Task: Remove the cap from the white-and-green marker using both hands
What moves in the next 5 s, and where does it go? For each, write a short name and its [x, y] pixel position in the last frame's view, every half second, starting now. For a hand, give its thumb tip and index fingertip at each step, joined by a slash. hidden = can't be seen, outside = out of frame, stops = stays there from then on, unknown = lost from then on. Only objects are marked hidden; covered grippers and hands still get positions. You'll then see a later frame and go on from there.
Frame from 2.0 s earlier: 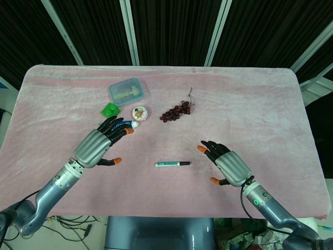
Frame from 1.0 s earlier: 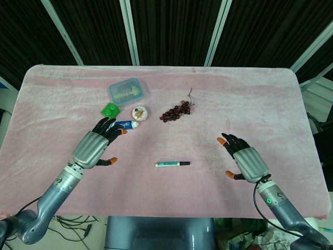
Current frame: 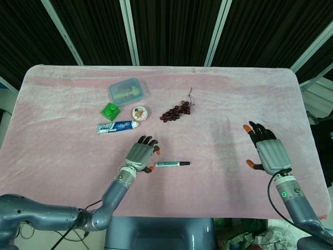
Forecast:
white-and-green marker: [169, 164] [169, 164] [169, 164] [169, 164] [169, 163] [168, 163] [168, 163] [168, 160] [165, 146] [168, 142] [168, 142]
black marker cap: [185, 164] [185, 164] [185, 164] [185, 164] [185, 164] [185, 164] [184, 166] [184, 164] [182, 147] [184, 143] [184, 143]
left robot hand: [153, 167]/[159, 154] [162, 166]/[166, 158] [165, 167]/[168, 158] [165, 167]/[167, 161] [164, 166]/[167, 160] [165, 165]/[167, 160] [165, 165]/[167, 160] [165, 162]/[166, 157] [162, 149]/[163, 144] [164, 145]/[166, 140] [165, 145]/[166, 140]
right robot hand: [247, 160]/[243, 125] [248, 160]/[246, 124] [249, 161]/[247, 126] [250, 161]/[248, 126] [250, 161]/[248, 126] [251, 161]/[249, 126] [250, 161]/[249, 126] [246, 160]/[245, 125] [229, 155]/[231, 119] [204, 152]/[202, 125] [194, 150]/[195, 129]

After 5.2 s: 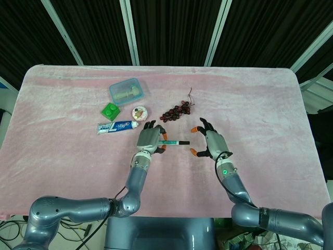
black marker cap: [184, 143] [184, 143] [185, 143] [185, 144] [186, 145] [186, 146] [186, 146] [187, 146] [190, 145] [193, 146] [192, 151]
left robot hand: [165, 145]/[166, 140] [165, 145]/[166, 140] [166, 146]/[167, 141] [166, 146]/[167, 141] [166, 147]/[167, 142] [167, 147]/[168, 143] [167, 148]/[168, 143] [167, 148]/[168, 143] [165, 147]/[166, 142] [162, 148]/[163, 143] [158, 152]/[159, 136]
right robot hand: [190, 149]/[191, 131] [192, 146]/[193, 134] [192, 147]/[193, 137] [189, 148]/[190, 140] [187, 148]/[188, 141] [186, 148]/[187, 142] [186, 149]/[187, 144] [186, 149]/[188, 144] [189, 148]/[191, 143] [193, 148]/[195, 143] [195, 151]/[199, 136]

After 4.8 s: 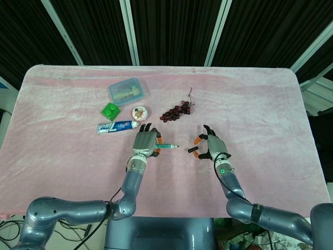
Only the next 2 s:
left robot hand: [159, 149]/[160, 144] [155, 156]/[158, 123] [147, 147]/[151, 111] [104, 147]/[108, 110] [54, 168]/[51, 129]
right robot hand: [194, 151]/[196, 144] [197, 152]/[203, 124] [252, 134]/[262, 100] [295, 148]/[311, 112] [296, 176]/[309, 140]

